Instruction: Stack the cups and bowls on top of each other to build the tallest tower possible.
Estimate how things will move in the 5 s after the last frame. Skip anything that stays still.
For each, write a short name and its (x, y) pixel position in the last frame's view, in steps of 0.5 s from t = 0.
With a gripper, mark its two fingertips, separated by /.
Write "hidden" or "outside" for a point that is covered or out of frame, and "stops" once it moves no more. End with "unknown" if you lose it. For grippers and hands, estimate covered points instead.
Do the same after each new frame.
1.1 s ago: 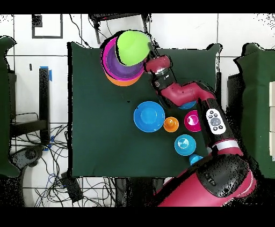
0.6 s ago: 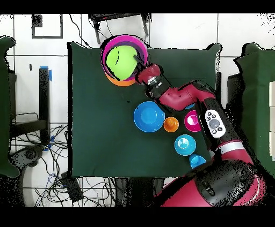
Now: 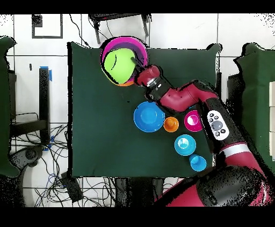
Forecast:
green bowl: (120, 66) (122, 66) (123, 63) (128, 59) (132, 56) (135, 53) (135, 51) (137, 48) (138, 47) (140, 45) (142, 44)
gripper: (134, 58)/(134, 58) (136, 58)/(136, 58) (138, 55)/(138, 55) (144, 51)/(144, 51) (148, 50)/(148, 50) (152, 48)/(152, 48) (152, 46)/(152, 46) (153, 44)/(153, 44) (155, 43)/(155, 43) (157, 42)/(157, 42) (160, 40)/(160, 40)

